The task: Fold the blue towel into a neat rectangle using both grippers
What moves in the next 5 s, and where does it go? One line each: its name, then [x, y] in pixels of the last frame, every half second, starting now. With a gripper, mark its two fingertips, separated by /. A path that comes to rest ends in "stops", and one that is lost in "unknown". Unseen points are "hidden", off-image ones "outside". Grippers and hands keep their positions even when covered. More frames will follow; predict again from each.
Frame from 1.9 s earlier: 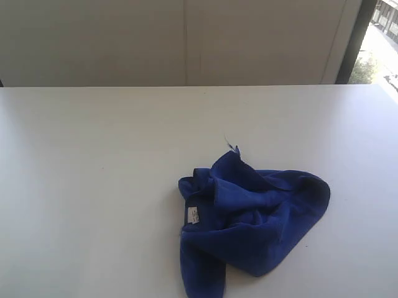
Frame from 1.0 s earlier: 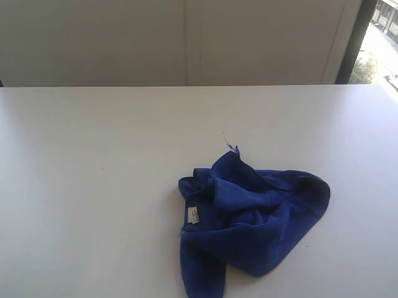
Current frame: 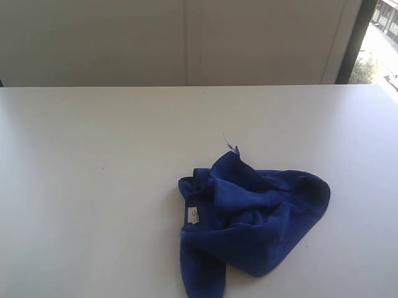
robot's left gripper: outside outside outside outside [41, 141]/[43, 142] [89, 145]/[90, 146] [148, 129]/[149, 130] [188, 130]/[188, 131] [202, 136]/[202, 138] [213, 129]/[210, 140] [237, 142]/[229, 164]

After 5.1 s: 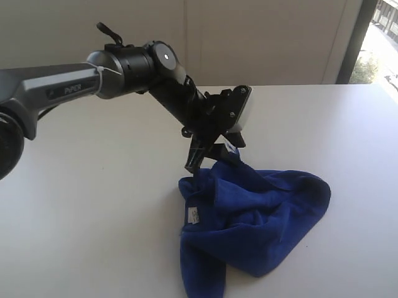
blue towel: [248, 219] [248, 219] [248, 219] [248, 219] [248, 220] [238, 206] [203, 178] [167, 161] [143, 158] [133, 158] [134, 167]
robot's left gripper: [243, 144]/[236, 167] [239, 138]/[247, 155] [210, 150]/[224, 157] [228, 154]/[242, 156] [240, 164]/[251, 167] [232, 141]/[233, 143] [184, 52]/[185, 54] [130, 35]/[130, 37] [88, 15]/[89, 17] [66, 22]/[67, 24] [72, 47]/[74, 49]
robot's right gripper: outside outside outside outside outside outside outside outside outside [369, 157]/[369, 157] [265, 222]/[281, 218]

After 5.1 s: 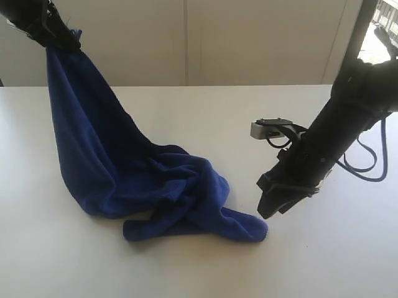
blue towel: [134, 168] [134, 168] [134, 168] [134, 168] [139, 168] [166, 144] [192, 120] [207, 159] [216, 228] [195, 218] [191, 212]
robot's left gripper: [72, 49]/[74, 50] [73, 48]/[74, 50] [73, 48]/[74, 50] [73, 48]/[75, 50] [73, 48]/[75, 50] [58, 29]/[59, 31] outside outside outside [40, 139]/[43, 140] [42, 141]/[59, 149]
robot's right gripper: [260, 219]/[276, 214] [254, 223]/[269, 213] [247, 227]/[262, 216] [252, 232]/[262, 224] [272, 223]/[272, 223] [338, 122]/[339, 121] outside outside outside [339, 113]/[340, 112] [326, 122]/[342, 109]

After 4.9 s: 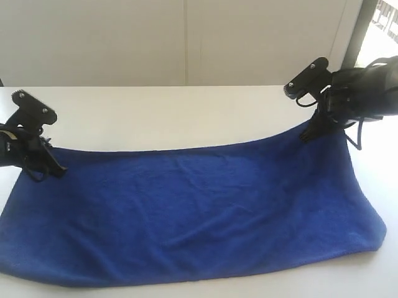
blue towel: [192, 212] [191, 213] [190, 214] [190, 214] [190, 214] [189, 214] [185, 213] [181, 213] [177, 212] stops
robot's left gripper: [45, 146]/[54, 150] [33, 104]/[59, 117] [29, 173]/[31, 173] [44, 192]/[46, 192] [116, 196]/[117, 196] [110, 196]/[111, 196] [109, 197]/[110, 197] [109, 197]/[110, 197] [119, 183]/[120, 183] [166, 209]/[168, 210] [164, 227]/[165, 228]
robot's right gripper: [329, 120]/[339, 113] [354, 101]/[378, 85] [294, 159]/[310, 152] [220, 169]/[220, 169] [345, 200]/[345, 200] [347, 232]/[347, 232] [316, 225]/[316, 224] [314, 220]/[314, 220] [352, 183]/[352, 182] [384, 233]/[384, 233] [344, 229]/[344, 229]

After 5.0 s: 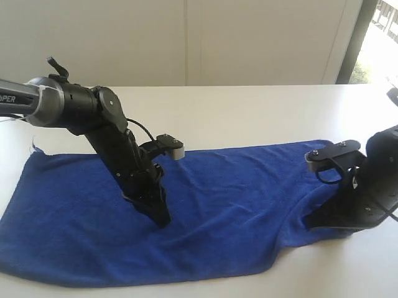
blue towel: [177, 212] [172, 212] [180, 214] [188, 215] [190, 215] [193, 216] stops
robot's left gripper: [164, 227]/[165, 228] [164, 227]/[165, 228] [164, 227]/[165, 228] [164, 227]/[165, 228] [164, 227]/[165, 228] [170, 189]/[172, 191] [129, 148]/[142, 157] [21, 180]/[27, 180] outside [2, 244]/[4, 244] [59, 215]/[60, 214]
robot's right gripper: [344, 229]/[344, 229] [321, 209]/[321, 209] [339, 236]/[340, 236] [373, 265]/[373, 264] [381, 255]/[381, 255] [384, 262]/[385, 262] outside [277, 189]/[277, 189] [161, 213]/[161, 213] [159, 222]/[160, 222] [162, 222]/[162, 221]

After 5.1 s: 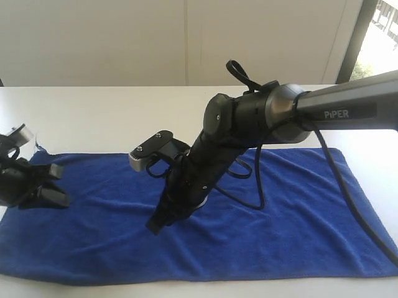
blue towel: [195, 217] [195, 217] [195, 217] [195, 217] [197, 216] [210, 212] [215, 212] [217, 212] stops
robot's left gripper: [69, 205]/[71, 204] [1, 194]/[3, 194] outside outside outside outside outside [45, 202]/[47, 201] [43, 201]/[61, 189] [59, 202]/[76, 189] [72, 204]/[87, 191]
robot's right gripper: [163, 222]/[163, 221] [158, 227]/[158, 227] [38, 277]/[48, 247] [20, 286]/[28, 259] [28, 272]/[31, 265] [76, 202]/[77, 201] [85, 200]/[100, 184] [106, 189]/[121, 176] [101, 193]/[115, 179] [140, 157]/[154, 146] [160, 158]/[174, 147]

